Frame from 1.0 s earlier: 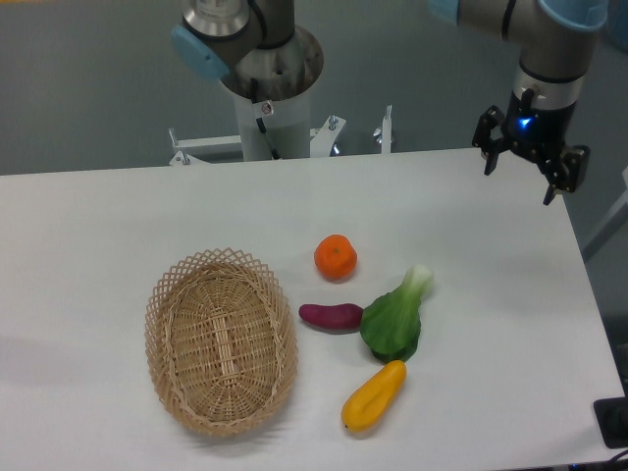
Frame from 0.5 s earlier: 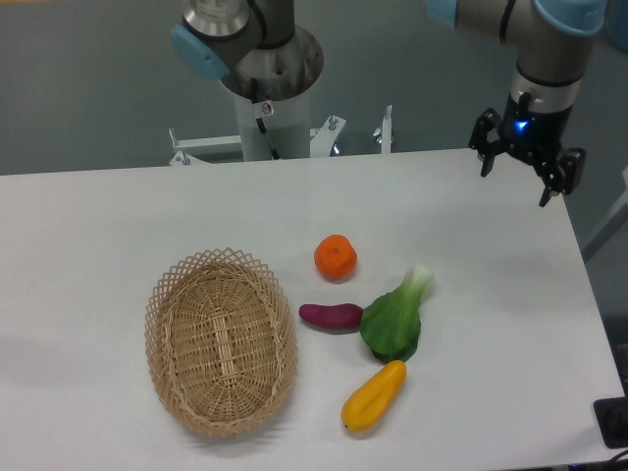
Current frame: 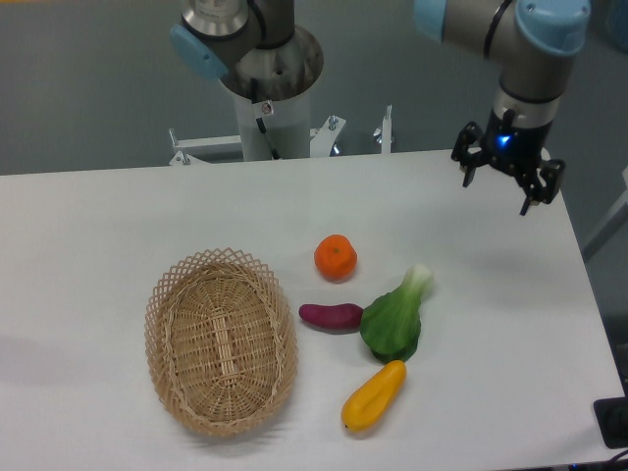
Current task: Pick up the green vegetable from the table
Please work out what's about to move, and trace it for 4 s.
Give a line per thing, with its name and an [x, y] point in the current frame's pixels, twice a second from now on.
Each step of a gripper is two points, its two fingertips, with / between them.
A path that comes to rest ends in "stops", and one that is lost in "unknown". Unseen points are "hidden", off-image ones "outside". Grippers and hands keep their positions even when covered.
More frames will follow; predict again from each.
green bok choy: [395, 317] [395, 317] [395, 317] [395, 317] [400, 317] [409, 318] [421, 311] [445, 292] [453, 286]
gripper: [525, 207]/[472, 182] [472, 243]/[423, 219] [439, 277]/[395, 250] [432, 289]/[390, 262] [426, 288]/[399, 271] [425, 285]/[411, 277] [449, 275]/[436, 268] [474, 250]/[459, 243] [479, 245]/[464, 238]

